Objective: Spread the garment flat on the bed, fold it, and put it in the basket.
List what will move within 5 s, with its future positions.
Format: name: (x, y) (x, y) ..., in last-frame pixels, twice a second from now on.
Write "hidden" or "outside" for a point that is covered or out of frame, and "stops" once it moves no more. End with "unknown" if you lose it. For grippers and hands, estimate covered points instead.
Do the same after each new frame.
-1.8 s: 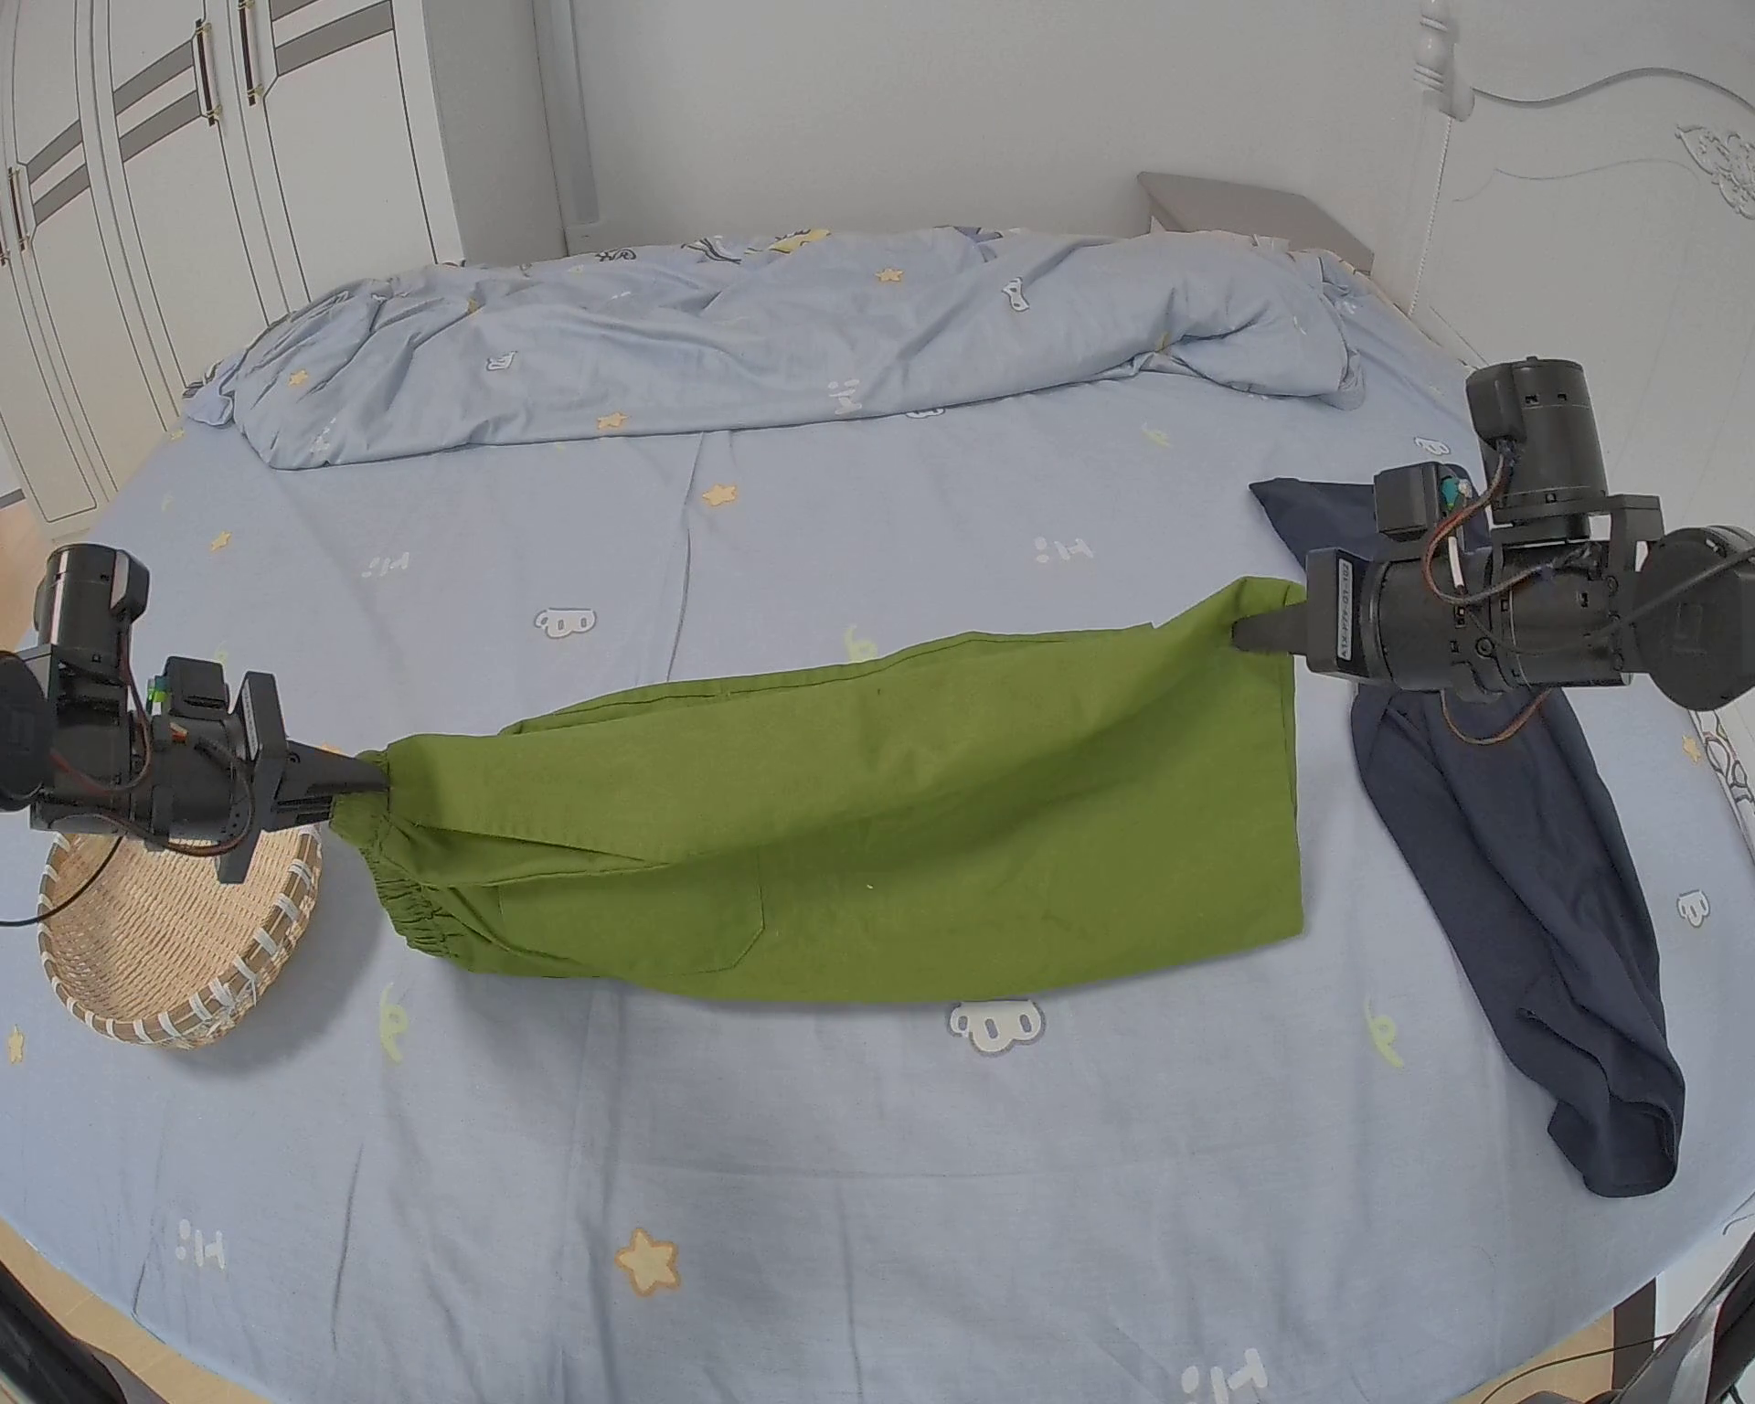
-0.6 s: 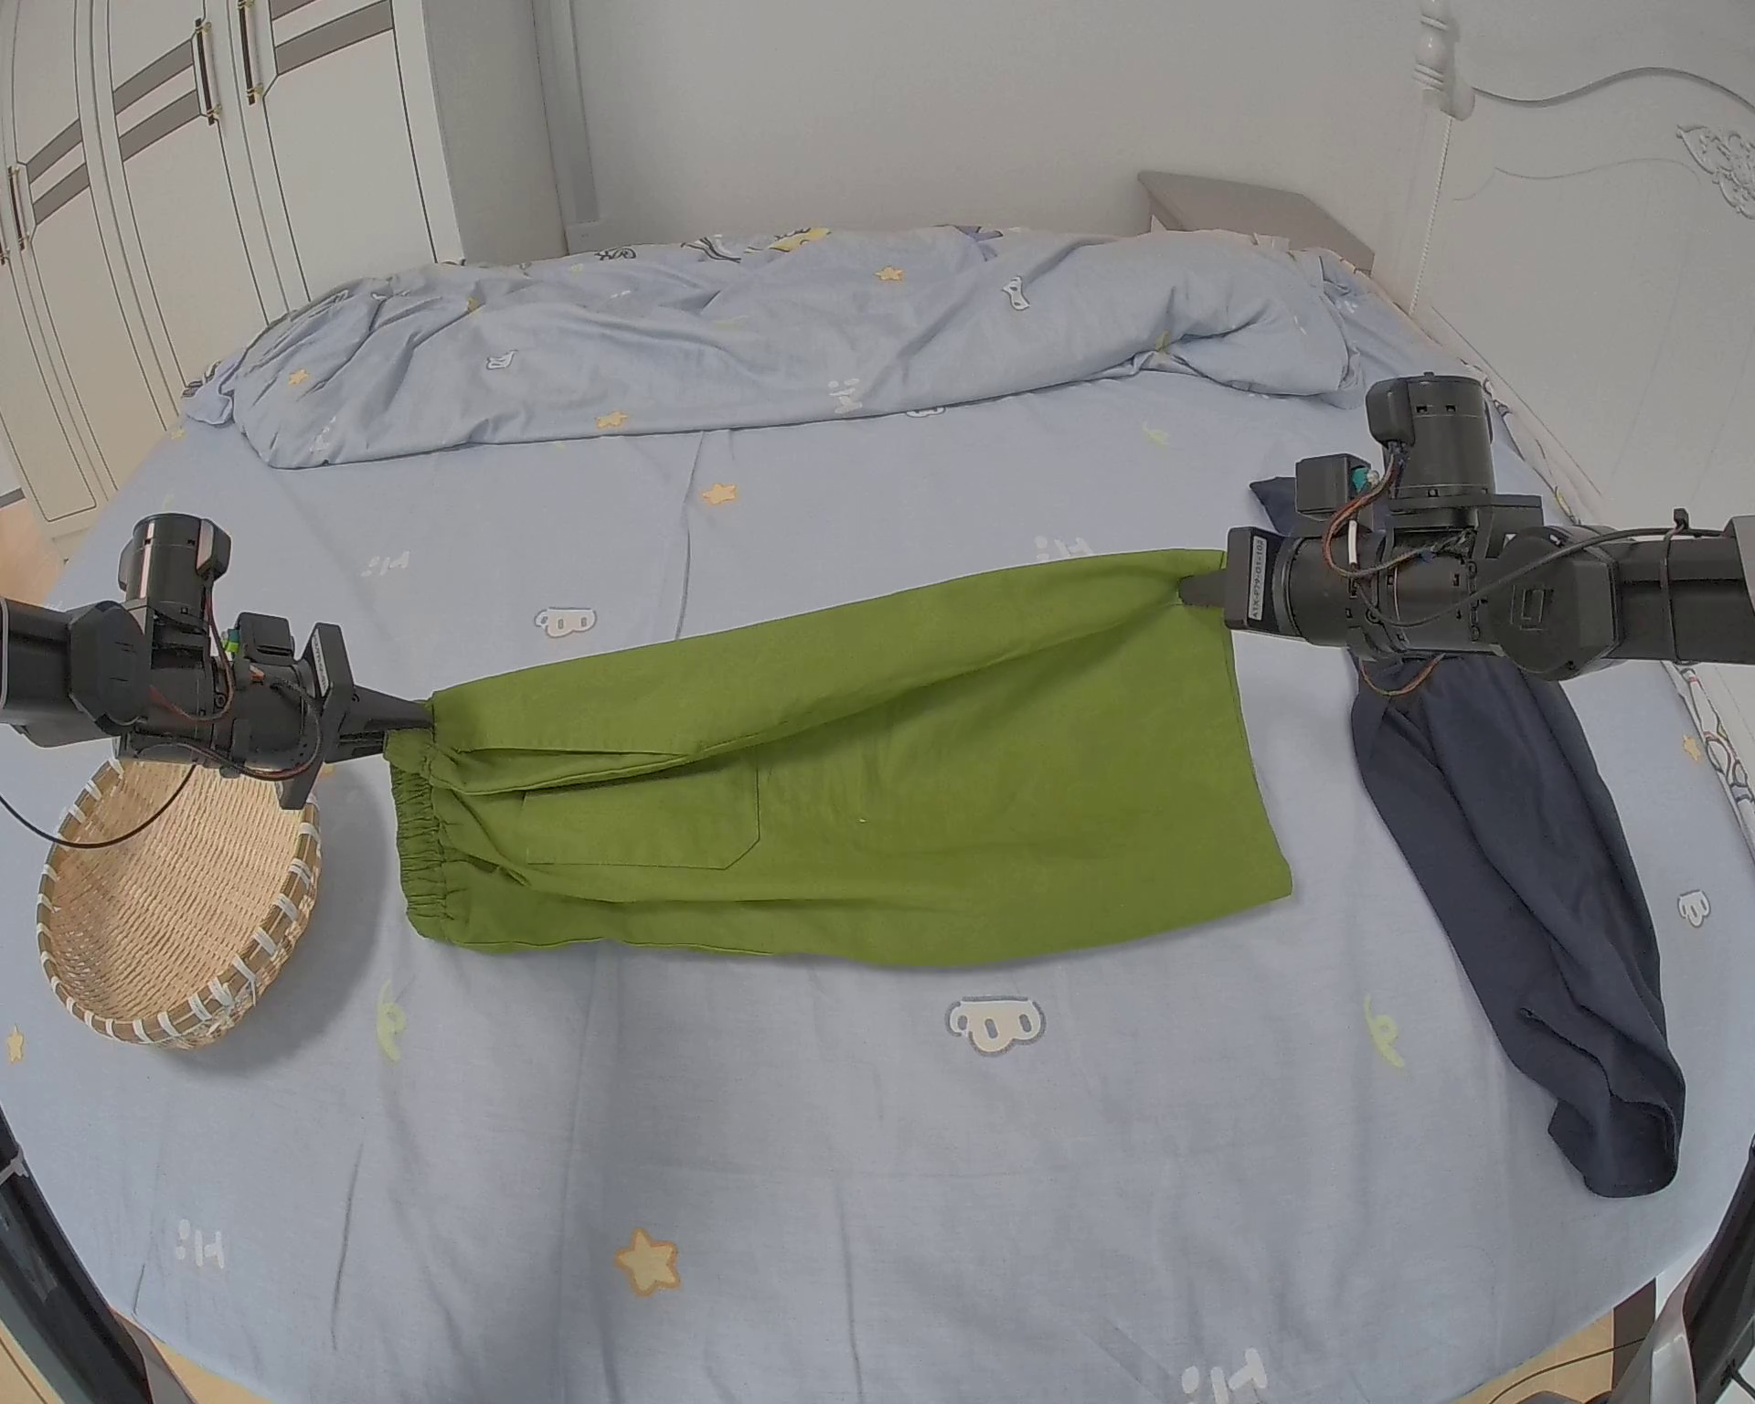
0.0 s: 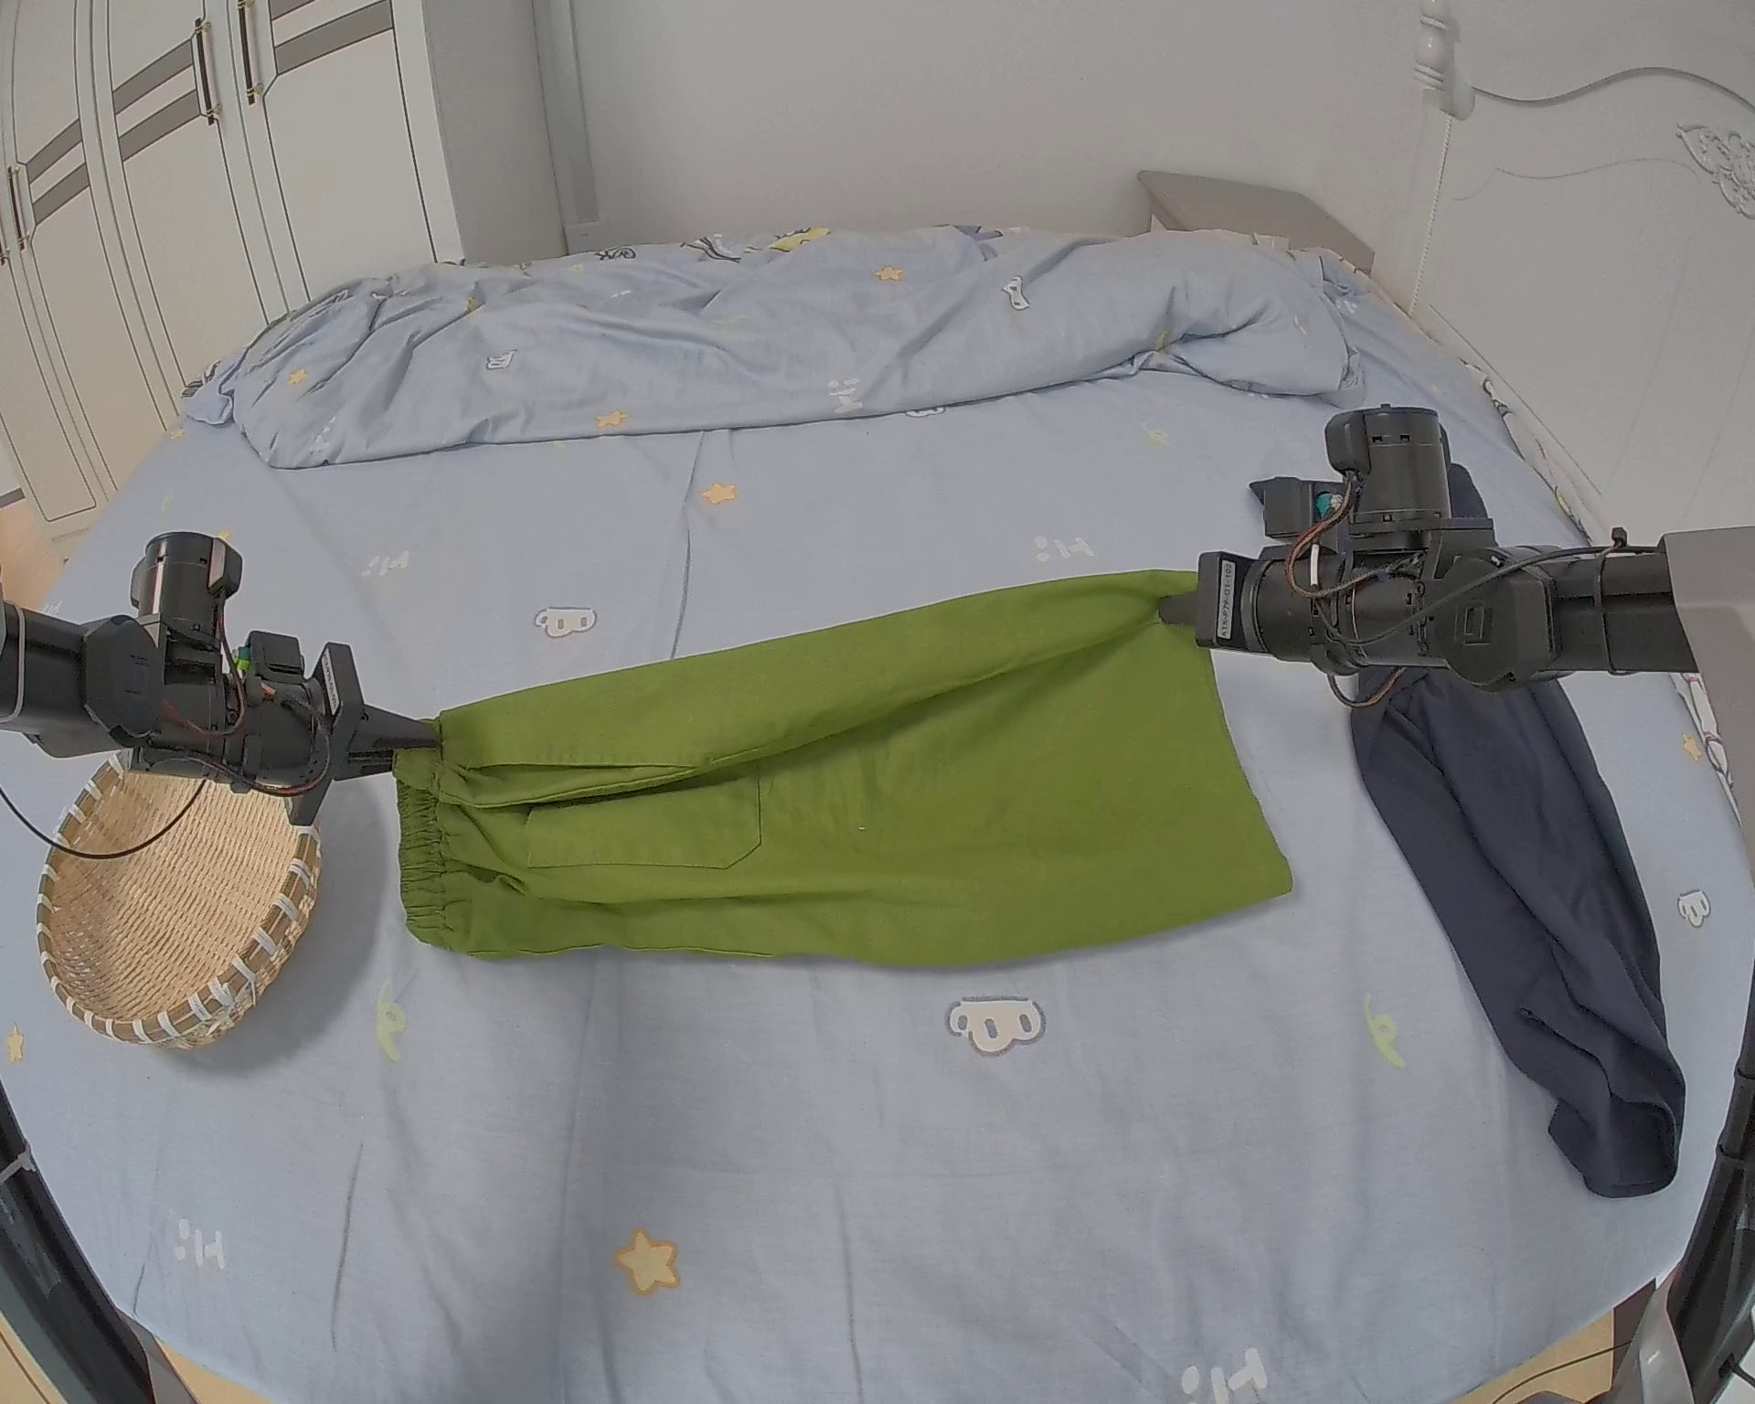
green trousers: (867, 790) (863, 798) (856, 803) (847, 806) (836, 790) stops
robot's left gripper: (403, 737) (416, 746) (440, 751) (474, 669) (498, 632) (472, 653) (435, 767) (451, 789) (472, 791) (495, 786) (485, 756)
robot's right gripper: (1194, 610) (1182, 633) (1170, 652) (1171, 657) (1199, 649) (1252, 668) (1308, 685) (1299, 693) (1296, 696) (1300, 702) (1259, 794)

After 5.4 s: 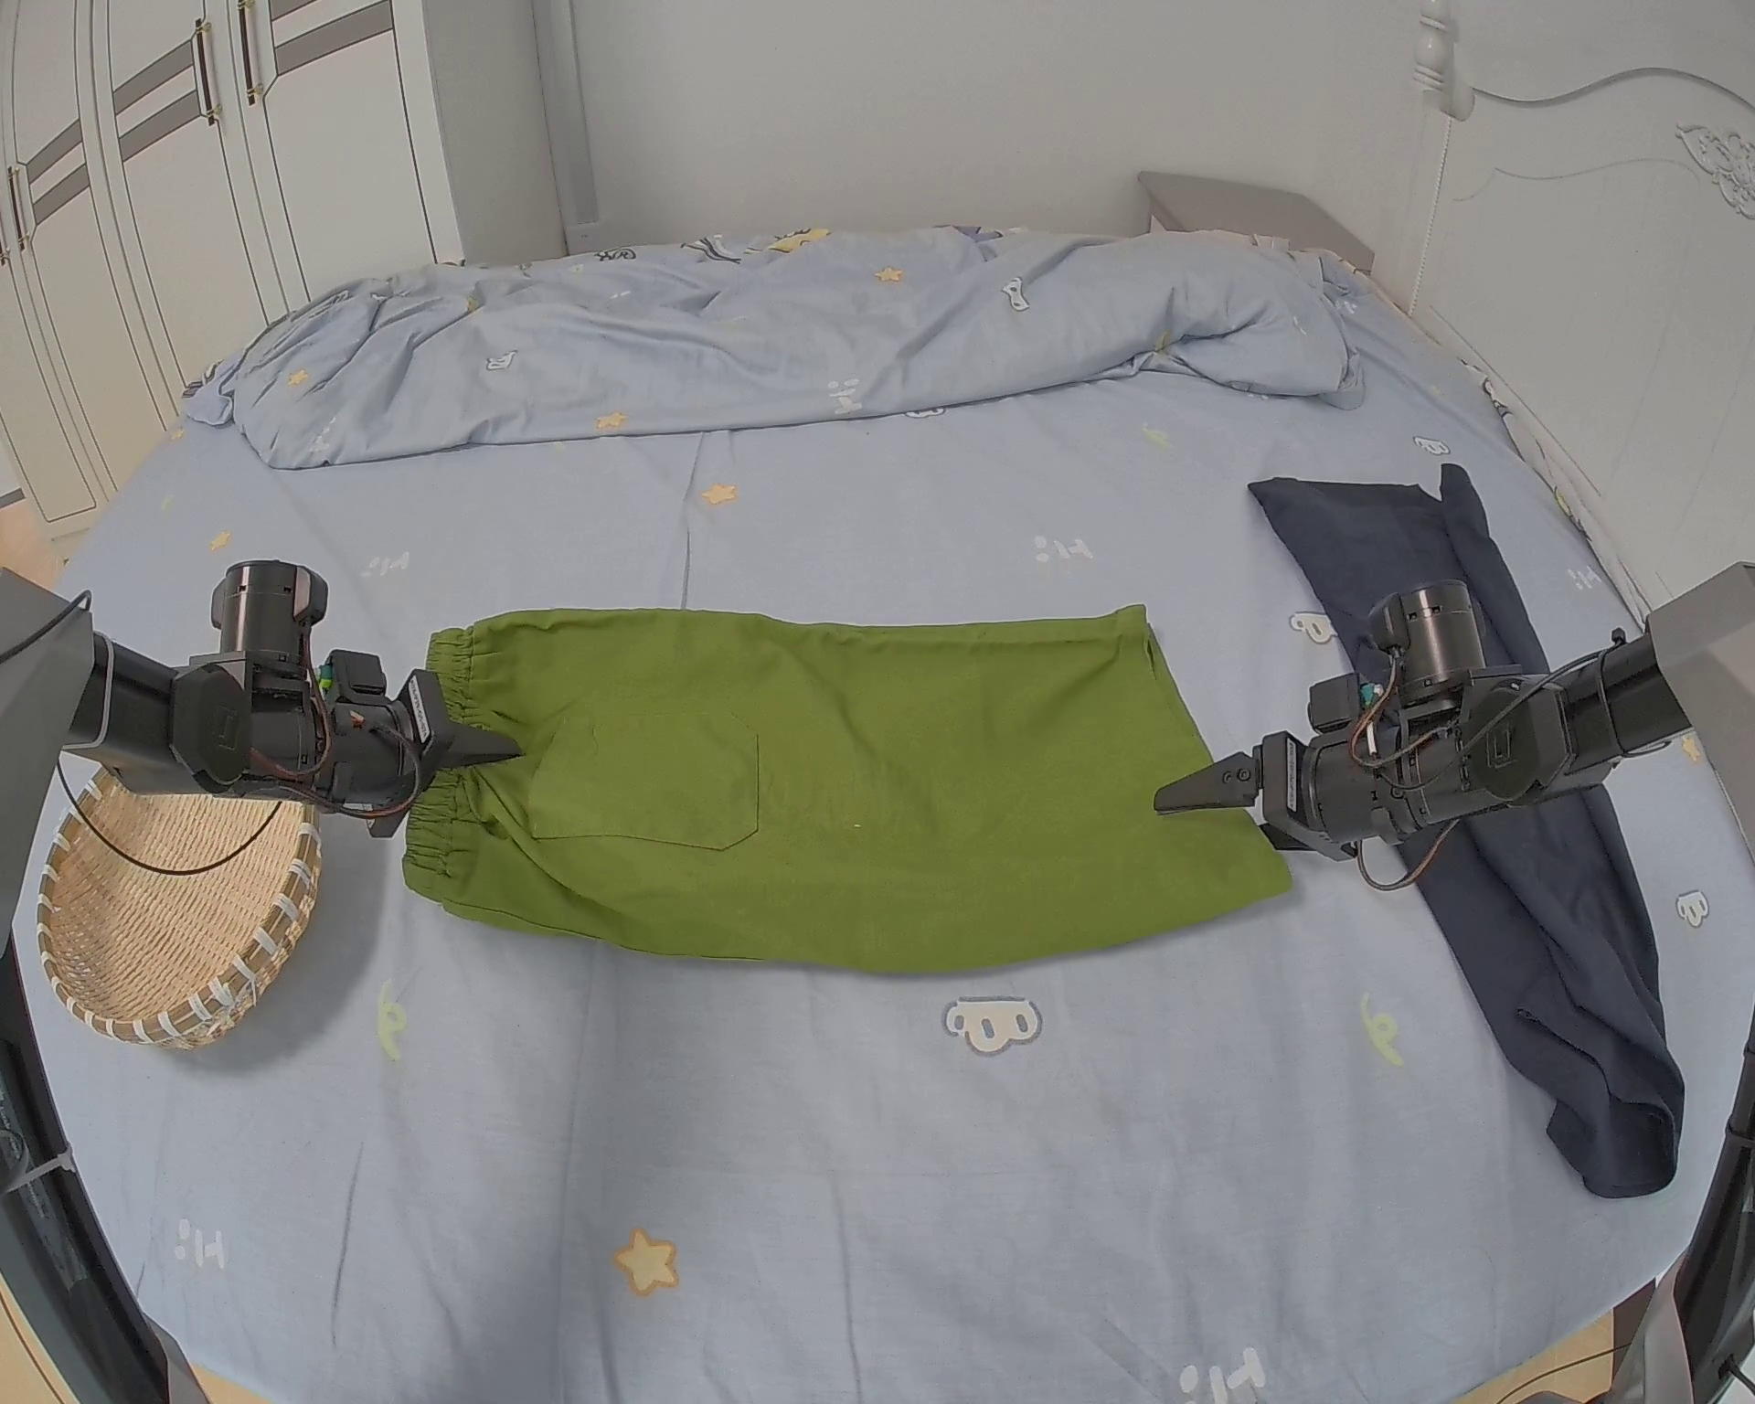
green trousers: (828, 784) (828, 784) (828, 784) (836, 821) (842, 883) (844, 1050) (830, 1128) (775, 1129) (724, 1114) (735, 1100) (808, 1098)
robot's left gripper: (484, 753) (484, 753) (485, 755) (485, 772) (446, 862) (411, 1048) (395, 1087) (355, 1062) (286, 1025) (333, 946) (539, 866)
robot's right gripper: (1223, 829) (1208, 852) (1218, 824) (1231, 826) (1292, 891) (1314, 1140) (1322, 1220) (1337, 1112) (1346, 1010) (1347, 934) (1343, 936)

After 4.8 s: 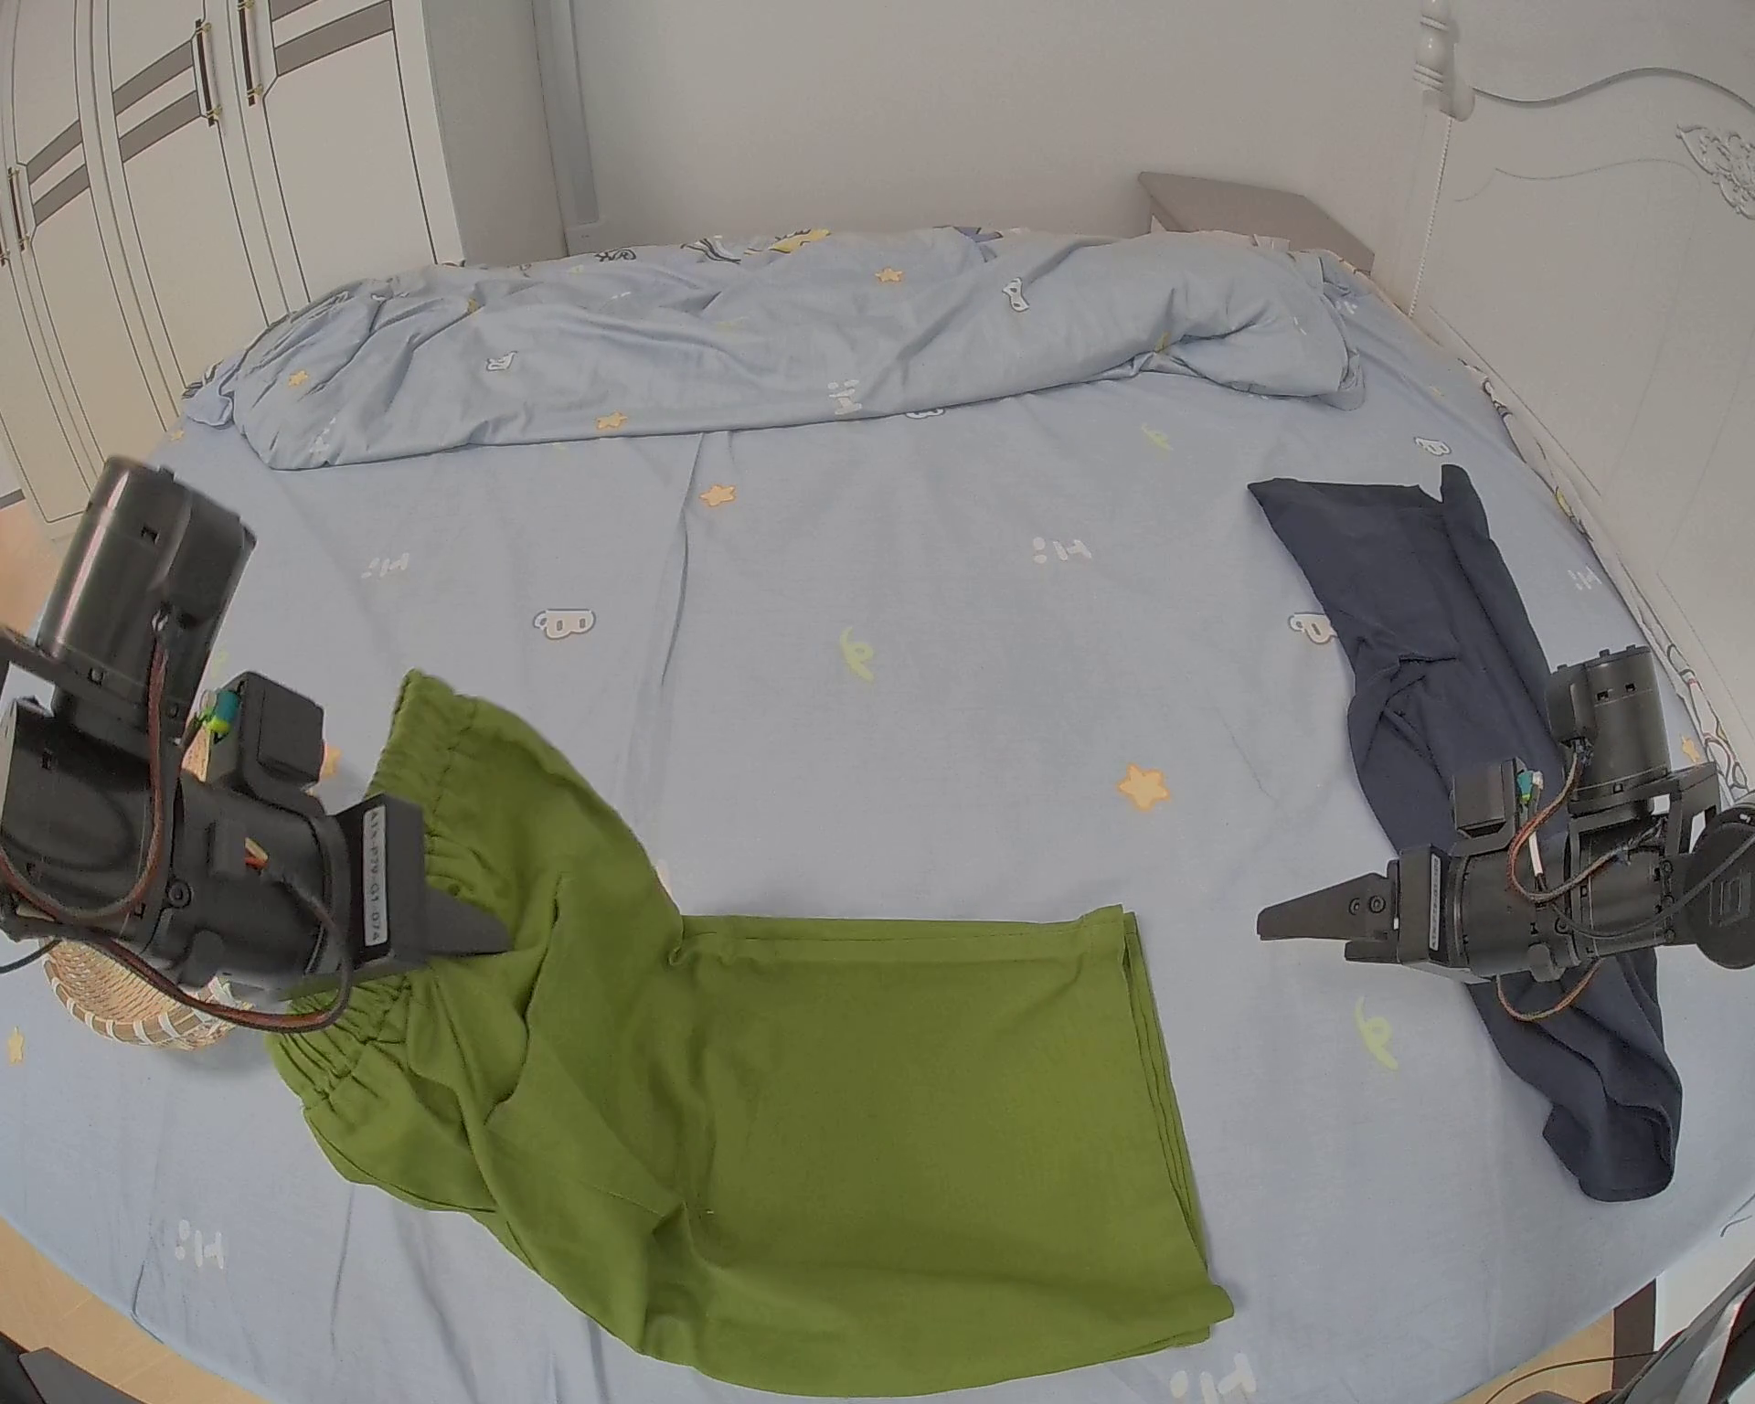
green trousers: (760, 1091) (880, 1108) (923, 1127) (944, 1144) (953, 1153) (952, 1155) (952, 1155) (954, 1155) (957, 1156) (942, 1151) (834, 1101)
robot's left gripper: (451, 931) (747, 909) (894, 1003) (1036, 1027) (1106, 1002) (727, 985) (677, 1070) (763, 1121) (829, 1157) (829, 1165) (720, 1105)
robot's right gripper: (1344, 935) (1344, 938) (1347, 939) (1347, 939) (1343, 941) (1253, 1010) (1135, 1263) (1170, 1323) (1180, 1300) (1191, 1249) (1275, 941)

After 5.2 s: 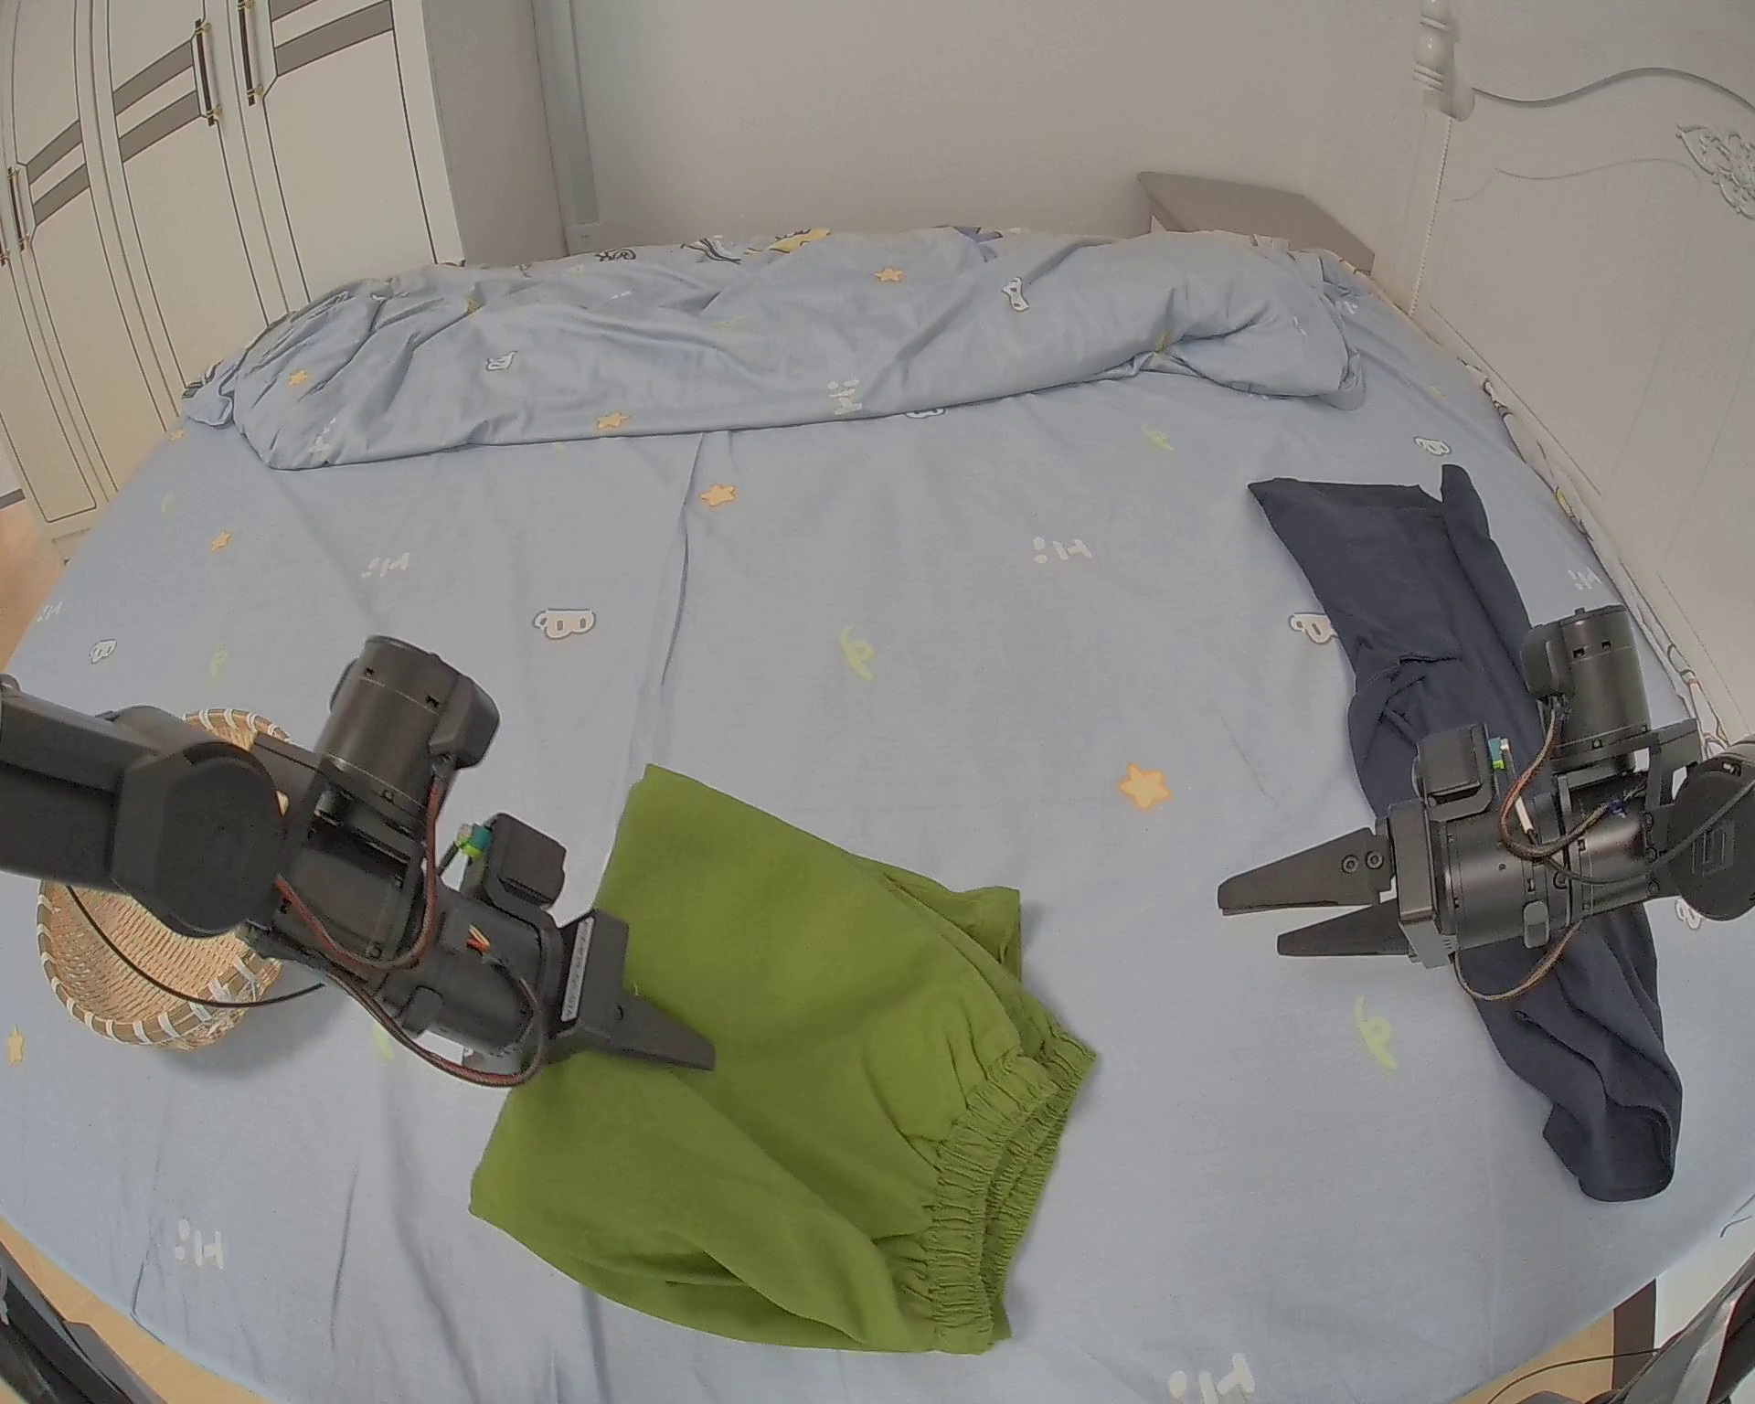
green trousers: (782, 1080) (721, 1031) (710, 1017) (697, 994) (588, 880) (480, 765) (425, 779) (428, 872) stops
robot's left gripper: (666, 1040) (623, 995) (614, 987) (607, 987) (606, 928) (368, 732) (311, 723) (314, 854) (333, 900) (278, 830) (134, 972)
robot's right gripper: (1297, 917) (1306, 907) (1304, 913) (1304, 915) (1304, 917) (1300, 924) (1303, 922) (1306, 921) (1307, 921) (1322, 926) (1538, 968)

